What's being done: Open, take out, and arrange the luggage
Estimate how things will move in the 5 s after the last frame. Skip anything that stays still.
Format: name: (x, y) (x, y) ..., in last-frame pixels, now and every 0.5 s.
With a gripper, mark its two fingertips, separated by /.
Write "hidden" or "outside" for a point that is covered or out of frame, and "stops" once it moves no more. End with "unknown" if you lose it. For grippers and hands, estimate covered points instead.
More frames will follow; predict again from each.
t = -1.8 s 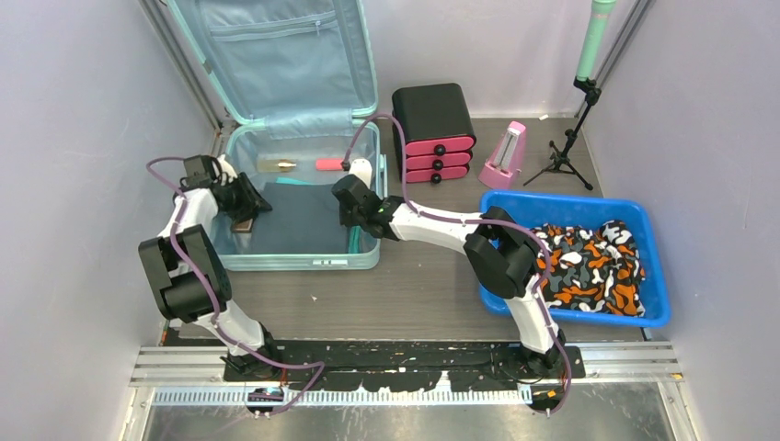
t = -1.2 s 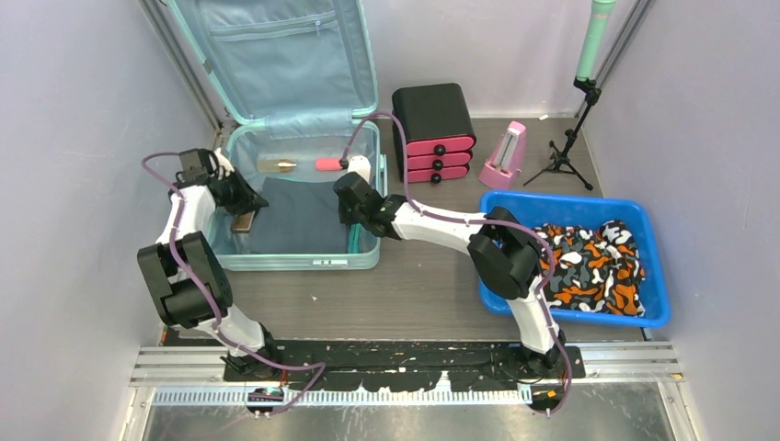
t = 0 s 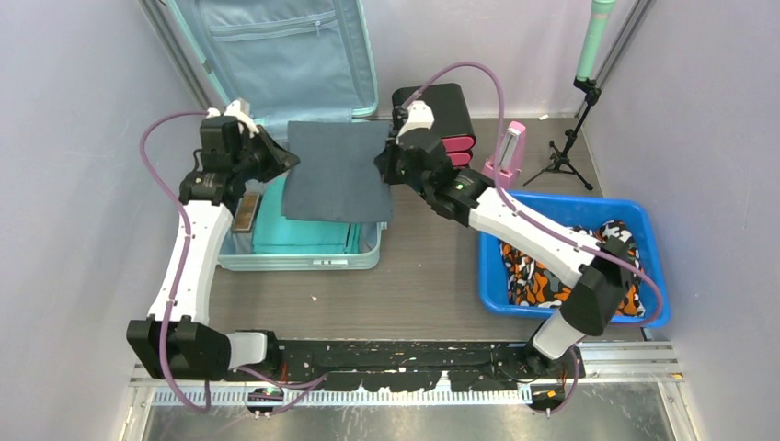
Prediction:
dark grey folded cloth: (338, 172) (407, 195) (474, 221) (541, 247) (555, 257) (558, 264) (565, 265) stops
robot's left gripper: (297, 160)/(297, 159) (387, 182)/(388, 181) (477, 216)/(478, 216) (516, 232)/(516, 232) (513, 243)/(513, 244) (511, 243)/(525, 246) (513, 230)/(534, 239) (413, 189)/(446, 203) (300, 173)/(336, 172) (257, 194)/(285, 180) (253, 201)/(279, 191)
robot's right gripper: (380, 160)/(380, 160) (467, 177)/(467, 177) (567, 213)/(567, 214) (613, 238)/(613, 238) (612, 246)/(612, 246) (607, 238)/(622, 245) (578, 224)/(594, 234) (515, 208)/(536, 225) (451, 204)/(475, 217) (371, 190)/(396, 197) (347, 185)/(373, 190)

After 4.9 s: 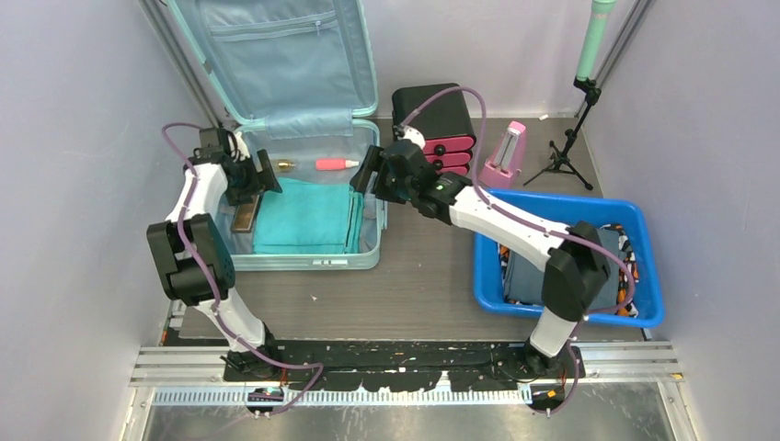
teal folded cloth: (307, 217) (307, 217) (307, 217) (307, 217) (307, 217) (307, 217) (309, 217) (310, 217) (311, 217) (310, 209) (310, 198)
robot's left gripper: (253, 201)/(280, 190) (256, 201)/(281, 192) (261, 199)/(281, 190) (262, 198)/(282, 189) (264, 198)/(283, 189) (253, 193)/(275, 184) (251, 197)/(275, 188) (260, 205)/(282, 196) (277, 205)/(278, 204) (273, 188)/(273, 187) (266, 176)/(266, 176)
robot's right gripper: (352, 184)/(378, 190) (331, 182)/(359, 182) (334, 189)/(362, 187) (337, 198)/(366, 196) (336, 200)/(364, 199) (345, 202)/(353, 202) (346, 199)/(351, 198) (348, 198)/(353, 196) (347, 198)/(353, 196) (346, 186)/(352, 184) (344, 170)/(350, 168)

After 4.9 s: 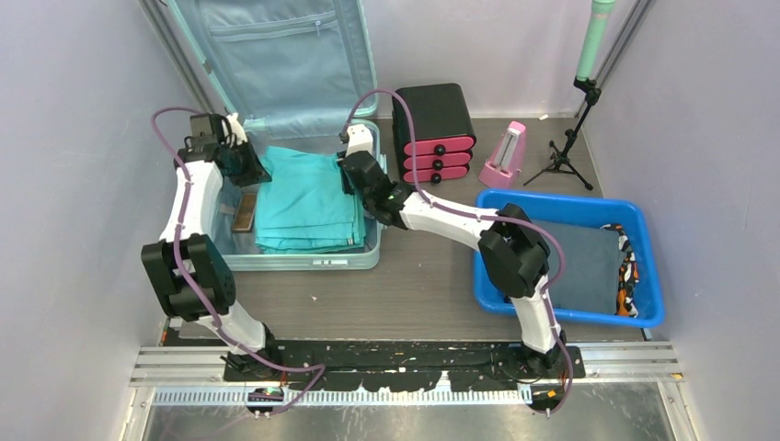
teal folded cloth: (310, 201) (310, 189) (348, 188) (405, 197) (466, 211) (526, 226) (537, 236) (545, 245) (551, 253) stops
robot's left gripper: (267, 178)/(268, 178) (265, 162)/(266, 162) (305, 159)/(306, 159) (360, 168)/(360, 168) (433, 178)/(434, 178) (483, 190)/(484, 190) (510, 215)/(510, 215) (513, 223)/(514, 223) (507, 226)/(516, 226) (507, 219)/(523, 222) (469, 193)/(505, 214)
robot's right gripper: (344, 171)/(350, 169) (346, 156)/(352, 154) (367, 140)/(373, 138) (440, 151)/(448, 150) (523, 167)/(531, 168) (577, 188)/(586, 190) (602, 217)/(610, 219) (604, 224)/(611, 226) (601, 226)/(614, 229) (597, 203)/(621, 214) (552, 208)/(555, 211)

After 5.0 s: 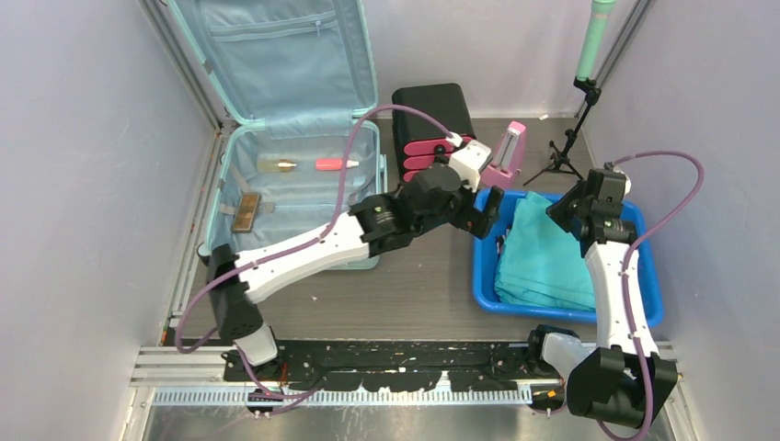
robot's left gripper: (463, 191)/(499, 214) (369, 192)/(403, 215) (354, 196)/(387, 221) (348, 199)/(381, 222) (312, 196)/(350, 200) (281, 184)/(314, 168) (310, 170)/(320, 151) (313, 172)/(315, 160) (317, 170)/(320, 157) stops
robot's right gripper: (549, 210)/(552, 212) (529, 215)/(530, 216) (524, 225)/(525, 227) (535, 225)/(538, 229) (526, 239)/(533, 246) (480, 219)/(507, 232) (481, 215)/(509, 228) (481, 212)/(510, 224) (478, 213)/(506, 225) (479, 205)/(508, 218) (479, 202)/(508, 214)

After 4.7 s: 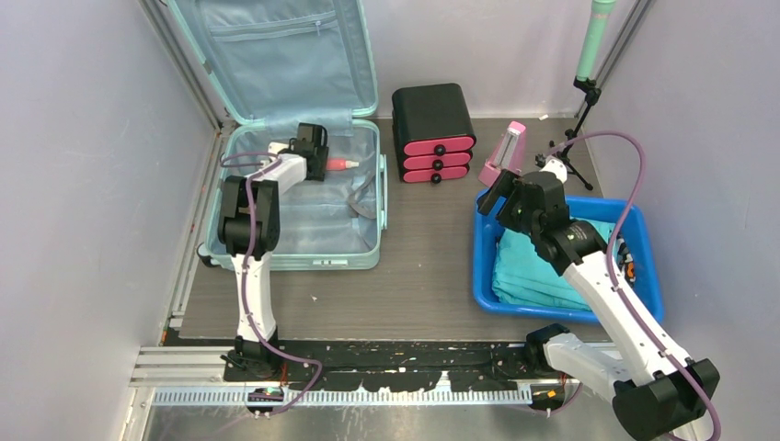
pink tube with white cap: (335, 164) (335, 164) (335, 161) (337, 157) (356, 192) (364, 223) (366, 234) (369, 236) (407, 233) (495, 221) (508, 235)
robot's left gripper: (321, 170)/(322, 156) (318, 169)/(320, 157) (317, 166)/(319, 157) (317, 153)/(321, 143) (341, 173)/(347, 167) (358, 210)/(365, 207) (358, 211)/(364, 210) (356, 213)/(368, 209) (346, 216)/(368, 211) (337, 216)/(362, 212) (333, 217)/(360, 213)
robot's right gripper: (480, 201)/(509, 214) (477, 203)/(507, 216) (478, 204)/(508, 216) (465, 207)/(493, 216) (426, 211)/(447, 217) (372, 234)/(393, 236) (359, 227)/(373, 227) (360, 228)/(369, 227) (403, 226)/(414, 226) (499, 204)/(512, 208) (506, 224)/(519, 227)

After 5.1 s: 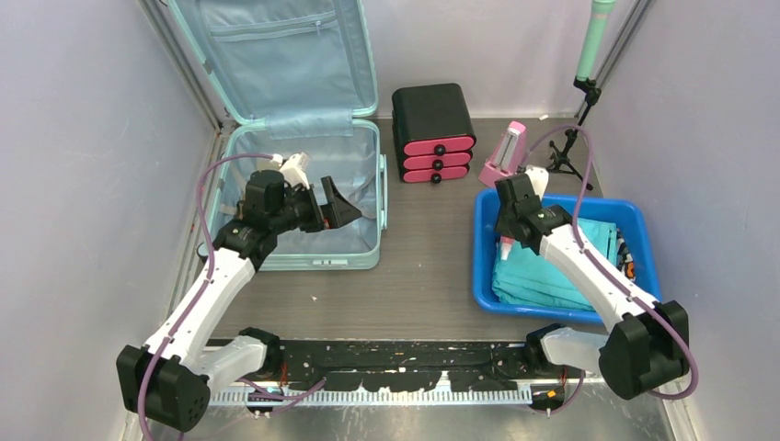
pink tube with white cap: (508, 238) (502, 221) (497, 204) (495, 199) (496, 205) (496, 210) (493, 209) (486, 203) (456, 171) (436, 143) (436, 141)
robot's left gripper: (333, 217)/(359, 212) (330, 215)/(357, 211) (338, 198)/(362, 197) (412, 163)/(433, 163) (432, 150)/(450, 150) (438, 151)/(447, 151) (441, 166)/(450, 166) (427, 168)/(459, 171) (343, 158)/(384, 166) (303, 203)/(341, 224) (297, 211)/(334, 233)
robot's right gripper: (505, 226)/(517, 229) (498, 229)/(511, 231) (494, 188)/(507, 192) (497, 185)/(508, 190) (493, 200)/(503, 205) (493, 201)/(503, 205) (490, 201)/(501, 205) (486, 194)/(495, 200) (458, 163)/(463, 172) (439, 133)/(441, 144) (447, 134)/(447, 146)

